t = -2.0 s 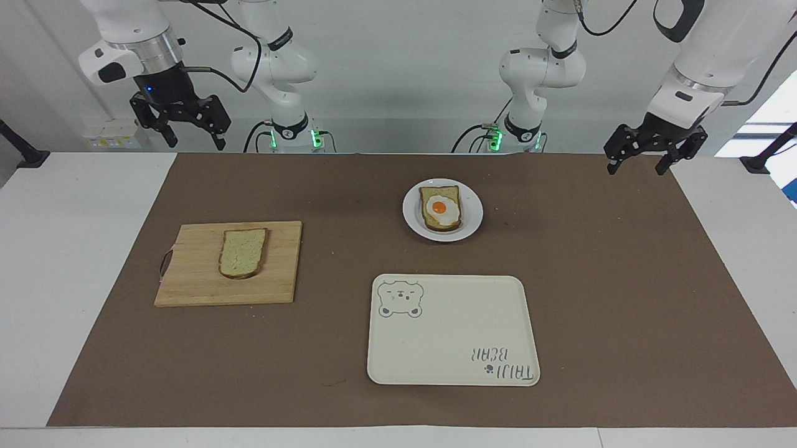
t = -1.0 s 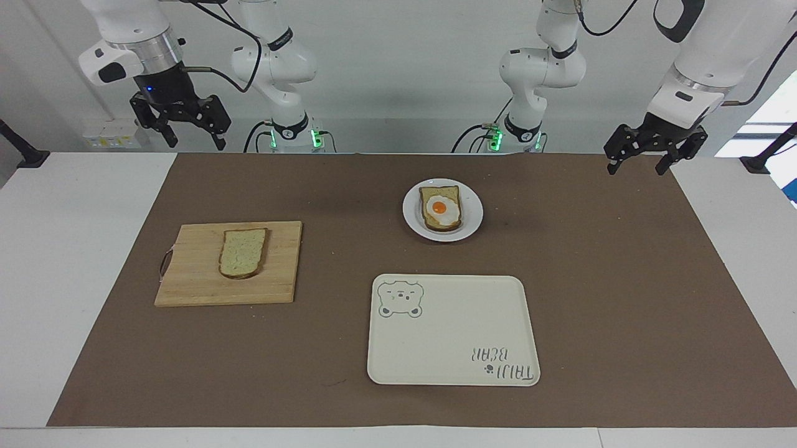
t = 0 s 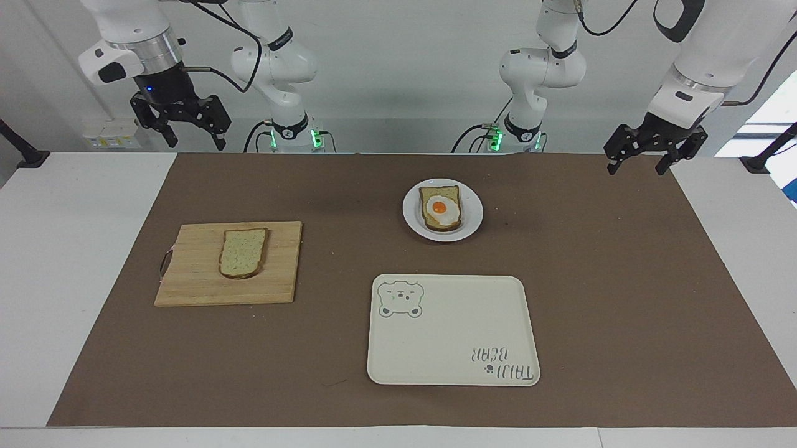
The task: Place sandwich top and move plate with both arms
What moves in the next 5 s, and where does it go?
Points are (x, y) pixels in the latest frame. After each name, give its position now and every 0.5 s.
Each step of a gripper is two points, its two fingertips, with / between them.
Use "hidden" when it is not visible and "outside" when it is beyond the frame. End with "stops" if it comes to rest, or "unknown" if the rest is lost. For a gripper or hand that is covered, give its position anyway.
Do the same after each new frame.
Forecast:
robot's left gripper: (613, 170)/(658, 170) (605, 169)/(650, 171) (594, 168)/(638, 171) stops
robot's right gripper: (176, 144)/(221, 147) (176, 144)/(221, 147) (178, 159)/(223, 161) (189, 215)/(232, 216) (190, 257)/(230, 254) (202, 263)/(238, 256) (203, 263)/(237, 256) (213, 262)/(236, 257) (221, 261)/(228, 260) (223, 261)/(225, 260) (224, 255)/(226, 255)

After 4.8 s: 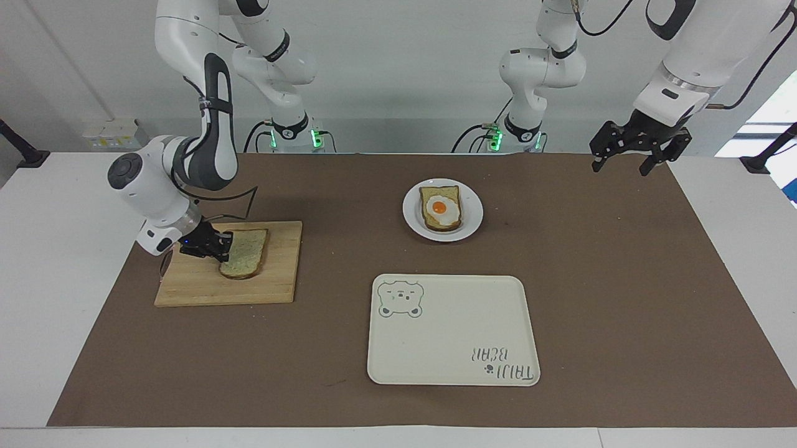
plain bread slice: (245, 253) (248, 240) (262, 226) (300, 216) (351, 206) (395, 198) (431, 192) (439, 196) (445, 201) stops
robot's left gripper: (598, 168)/(642, 171) (598, 168)/(642, 171) (597, 168)/(642, 171) (597, 168)/(642, 171) (602, 168)/(646, 171) (603, 168)/(647, 171) (602, 170)/(645, 172) (577, 183)/(616, 190) (555, 196)/(591, 206) (530, 201)/(560, 216) (509, 204)/(533, 223)
robot's right gripper: (223, 260)/(226, 259) (223, 245)/(226, 244) (240, 227)/(242, 226) (279, 219)/(281, 218) (333, 209)/(335, 208) (377, 200)/(380, 199) (412, 193)/(414, 192) (421, 195)/(424, 194) (431, 204)/(434, 203) (431, 207)/(433, 206) (422, 215)/(436, 209)

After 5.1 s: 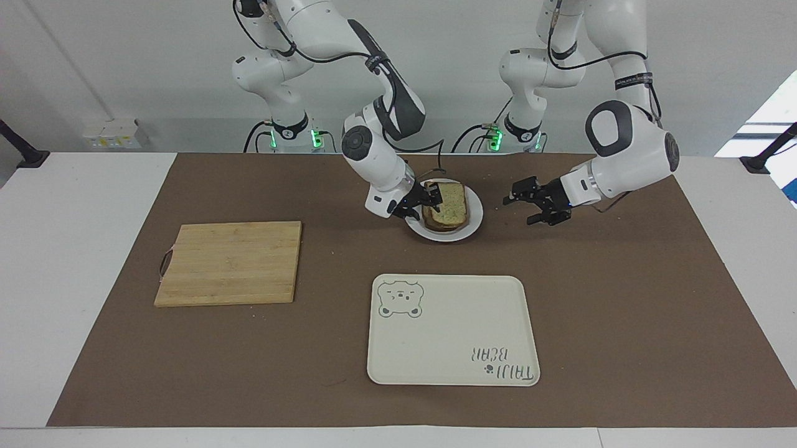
plain bread slice: (446, 204) (446, 204) (446, 204) (446, 204) (446, 204) (445, 204) (444, 203) (450, 205) (460, 220) (467, 251) (467, 282)
white round plate: (442, 210) (442, 210) (442, 210) (442, 210) (442, 210) (441, 210) (441, 209) (446, 211) (455, 227) (462, 258) (462, 290)
bread slice with fried egg: (441, 208) (441, 208) (441, 208) (441, 208) (441, 208) (440, 208) (439, 207) (444, 209) (453, 225) (459, 256) (458, 287)
robot's left gripper: (506, 204)/(528, 222) (489, 199)/(506, 214) (483, 198)/(498, 211) (476, 200)/(489, 214) (471, 202)/(482, 213) (474, 208)/(477, 211) (474, 207)/(475, 207) (481, 207)/(482, 207) (494, 222)/(494, 223) (504, 252)/(504, 253) (506, 278)/(506, 279)
robot's right gripper: (419, 217)/(436, 210) (373, 235)/(406, 223) (318, 237)/(355, 227) (282, 215)/(323, 208) (233, 186)/(276, 183) (204, 172)/(249, 171) (183, 147)/(230, 147) (173, 131)/(220, 131) (178, 136)/(224, 136) (161, 136)/(206, 137) (160, 135)/(205, 137)

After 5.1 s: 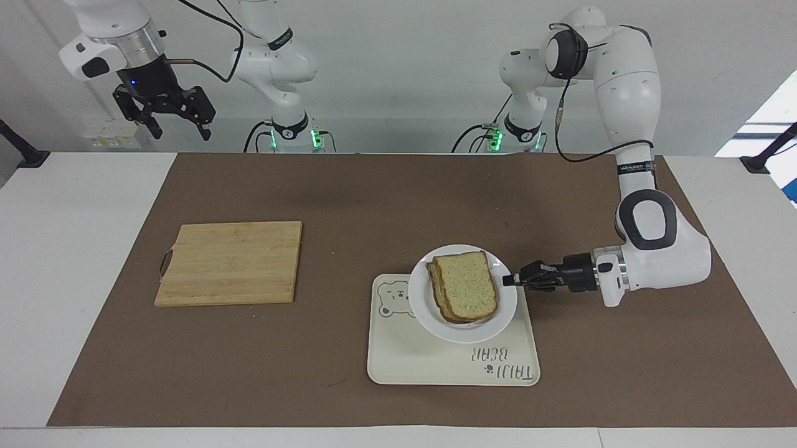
plain bread slice: (467, 286) (462, 301) (458, 301) (450, 307) stops
white round plate: (462, 294) (459, 309) (455, 309) (448, 314) stops
bread slice with fried egg: (458, 291) (455, 306) (452, 306) (445, 312) stops
robot's left gripper: (506, 282)/(506, 282) (501, 298)/(502, 298) (497, 297)/(497, 298) (488, 304)/(489, 304) (490, 310)/(501, 316) (508, 312)/(530, 322) (548, 311)/(580, 323) (595, 280)/(639, 290) (613, 229)/(657, 233) (620, 197)/(664, 199) (620, 177)/(665, 178)

